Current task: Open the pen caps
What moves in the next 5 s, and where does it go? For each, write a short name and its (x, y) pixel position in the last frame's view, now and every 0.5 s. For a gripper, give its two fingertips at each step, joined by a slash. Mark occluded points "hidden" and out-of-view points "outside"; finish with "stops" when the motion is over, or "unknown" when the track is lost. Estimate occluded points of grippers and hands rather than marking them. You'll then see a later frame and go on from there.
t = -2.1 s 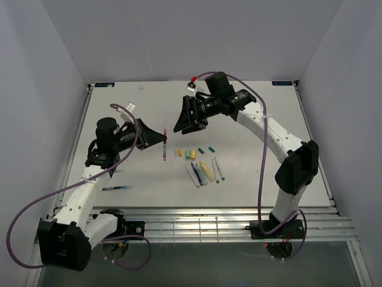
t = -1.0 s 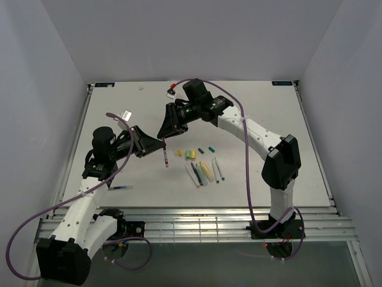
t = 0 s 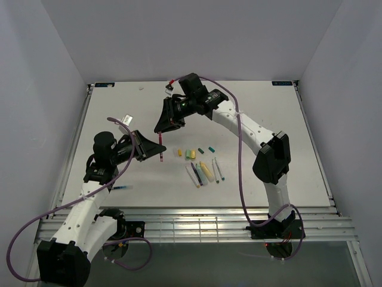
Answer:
red pen: (161, 146) (160, 154) (159, 161) (158, 167) (161, 174) (164, 178) (173, 180) (184, 175) (189, 174) stops
robot's left gripper: (166, 149)/(166, 148) (162, 147)/(163, 146) (161, 165)/(162, 164) (162, 170)/(163, 169) (164, 176)/(165, 175) (167, 180)/(168, 179) (176, 182)/(177, 182) (184, 178)/(187, 175) (178, 174)/(185, 169) (142, 153)/(158, 140) (105, 173)/(112, 154)
robot's right gripper: (156, 130)/(157, 130) (172, 124)/(173, 124) (174, 151)/(176, 151) (168, 158)/(170, 158) (169, 157)/(171, 157) (168, 155)/(173, 155) (187, 122)/(195, 122) (208, 135)/(216, 136) (213, 136)/(220, 137) (211, 139)/(218, 140) (210, 143)/(217, 144)

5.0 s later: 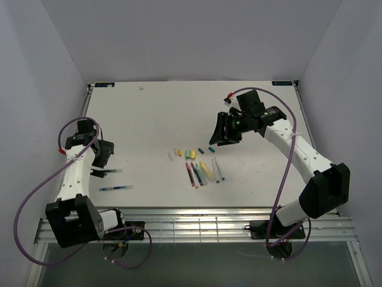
green pen: (104, 171) (104, 171) (104, 171) (104, 171) (106, 168) (138, 134) (159, 128) (168, 133) (175, 138) (179, 132) (180, 131)
clear cap of green pen: (118, 170) (118, 170) (118, 170) (118, 170) (120, 168) (147, 141) (163, 145) (169, 152) (173, 157) (176, 149) (177, 148)
robot's left gripper: (105, 173)/(112, 155) (99, 176)/(101, 159) (101, 181)/(102, 165) (102, 179)/(103, 169) (104, 172)/(104, 172) (133, 128)/(133, 128) (156, 124)/(156, 124) (178, 139)/(178, 139) (180, 140)/(183, 139) (179, 154)/(184, 153) (180, 156)/(182, 156)
robot's right gripper: (210, 143)/(217, 144) (209, 143)/(216, 145) (209, 145)/(216, 147) (209, 146)/(216, 147) (210, 147)/(217, 148) (201, 135)/(207, 136) (184, 138)/(188, 140) (173, 128)/(176, 131) (172, 129)/(173, 129) (175, 118)/(176, 119) (176, 119)/(176, 120)

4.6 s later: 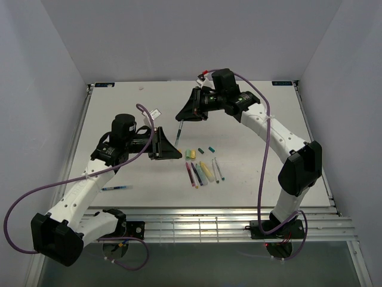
green pen: (180, 129) (180, 132) (177, 130) (191, 107) (190, 138) (225, 141) (237, 163) (234, 168) (231, 168) (230, 169) (224, 170)
clear cap of green pen: (176, 146) (177, 149) (174, 147) (164, 163) hidden hidden hidden hidden (166, 158) stops
robot's left gripper: (179, 156)/(182, 155) (181, 157)/(182, 156) (180, 155)/(181, 155) (167, 174)/(169, 173) (166, 182)/(168, 181) (165, 181)/(168, 180) (164, 167)/(167, 166) (162, 160)/(165, 159) (163, 163)/(167, 162) (161, 164)/(168, 162) (152, 161)/(161, 156)
robot's right gripper: (176, 118)/(177, 119) (176, 121)/(177, 121) (174, 117)/(175, 118) (189, 99)/(190, 100) (183, 135)/(184, 135) (224, 131)/(225, 131) (234, 156)/(235, 156) (229, 160)/(230, 160) (227, 160)/(228, 160) (226, 161)/(227, 161) (221, 160)/(227, 160)

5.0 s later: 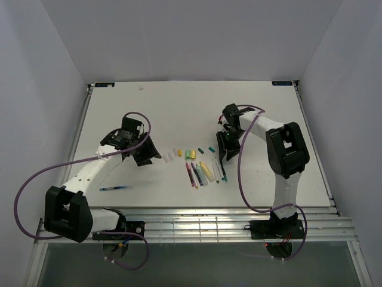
blue pen: (113, 188) (113, 188) (113, 188) (114, 187) (114, 182) (140, 157) (168, 134) (174, 134) (175, 136) (174, 136) (170, 135)
clear cap of blue pen: (128, 187) (128, 187) (128, 187) (128, 187) (128, 184) (151, 165) (176, 148) (180, 148) (180, 151) (179, 152) hidden
robot's left gripper: (151, 162)/(160, 156) (124, 181)/(132, 167) (112, 189)/(115, 175) (113, 194)/(115, 182) (115, 184)/(116, 183) (136, 157)/(136, 156) (171, 132)/(172, 131) (176, 134)/(177, 134) (177, 136)/(178, 135) (178, 137)/(180, 135) (176, 136)/(176, 136)
robot's right gripper: (221, 160)/(227, 159) (216, 146)/(223, 146) (212, 162)/(218, 161) (211, 163)/(217, 162) (209, 160)/(216, 159) (197, 151)/(204, 150) (183, 153)/(189, 154) (176, 147)/(180, 148) (176, 151)/(177, 151) (173, 152)/(174, 153) (175, 151)/(176, 151)

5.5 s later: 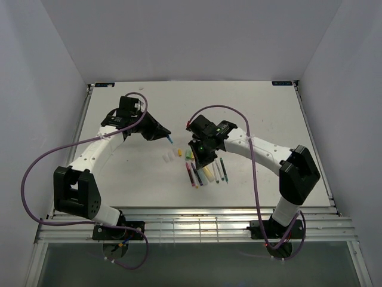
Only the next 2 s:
blue pen: (165, 133) (177, 162) (180, 178) (183, 182) (189, 184)
robot's left gripper: (170, 133)/(170, 133) (182, 169)/(182, 169) (184, 180)/(185, 180) (185, 185)/(186, 184) (185, 185)/(188, 183)
robot's right gripper: (199, 167)/(200, 166) (211, 140)/(212, 140) (217, 136)/(218, 136) (218, 142)/(219, 142) (218, 147)/(220, 147)

